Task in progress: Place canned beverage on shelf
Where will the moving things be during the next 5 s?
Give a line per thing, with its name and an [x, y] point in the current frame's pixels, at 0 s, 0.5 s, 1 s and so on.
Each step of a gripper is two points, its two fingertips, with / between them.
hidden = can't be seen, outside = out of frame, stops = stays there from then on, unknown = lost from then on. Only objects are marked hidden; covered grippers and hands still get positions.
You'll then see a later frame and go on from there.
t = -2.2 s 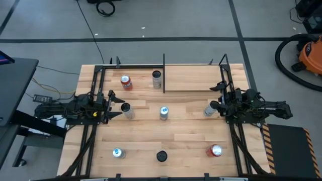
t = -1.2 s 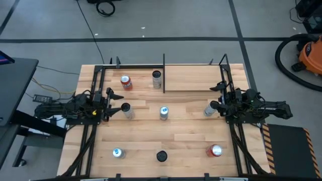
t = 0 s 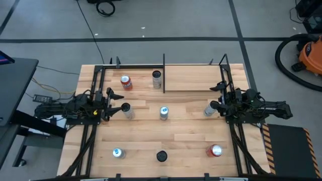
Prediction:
robot's right gripper: [211, 102]/[210, 88] [211, 102]/[210, 88] [212, 101]/[210, 87] [213, 96]/[212, 83] [215, 87]/[217, 75] [209, 97]/[211, 87] [214, 100]/[218, 90] [218, 101]/[223, 92] [216, 105]/[221, 97] [212, 108]/[217, 100] [212, 111]/[217, 102]

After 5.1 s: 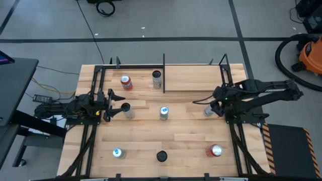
white slim can with black top: [211, 108] [211, 108] [211, 108] [210, 102] [209, 91] [200, 75] [188, 66] [179, 65] [172, 65] stops
robot's right gripper: [212, 110]/[217, 102] [212, 111]/[218, 102] [212, 110]/[216, 103] [211, 106]/[215, 100] [210, 94]/[214, 87] [201, 76]/[206, 69] [187, 66]/[192, 60] [177, 65]/[181, 59] [173, 67]/[177, 61] [171, 69]/[175, 63] [171, 69]/[175, 63]

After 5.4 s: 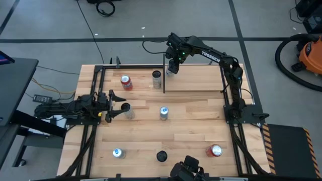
beige slim can with black top: [157, 79] [157, 79] [157, 79] [157, 79] [157, 79] [157, 79] [157, 79] [157, 79] [157, 79] [157, 77] [157, 72]
robot's right gripper: [171, 69]/[175, 62] [171, 69]/[175, 62] [171, 68]/[176, 60] [165, 64]/[168, 56] [158, 71]/[160, 62] [155, 79]/[156, 70] [156, 78]/[157, 69] [156, 80]/[157, 71] [156, 81]/[157, 72] [156, 80]/[157, 73] [155, 75]/[156, 68]

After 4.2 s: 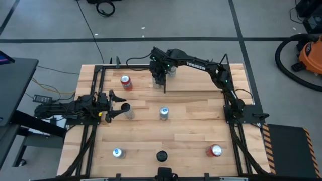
beige slim can with black top: [157, 79] [157, 75] [157, 70] [162, 59] [182, 56] [189, 58] [189, 64] stops
robot's right gripper: [156, 80]/[157, 73] [155, 79]/[156, 72] [157, 72]/[159, 64] [164, 59]/[166, 51] [185, 56]/[188, 47] [190, 58]/[192, 50] [189, 63]/[191, 56] [188, 67]/[190, 61] stops

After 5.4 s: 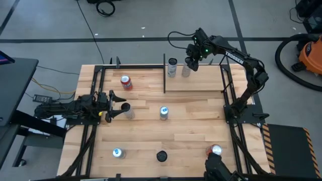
robot's right gripper: [187, 66]/[189, 59] [187, 67]/[189, 60] [186, 67]/[189, 58] [185, 63]/[189, 55] [175, 82]/[174, 74] [168, 94]/[167, 85] [168, 110]/[167, 98] [166, 116]/[164, 104] [164, 116]/[162, 105] stops

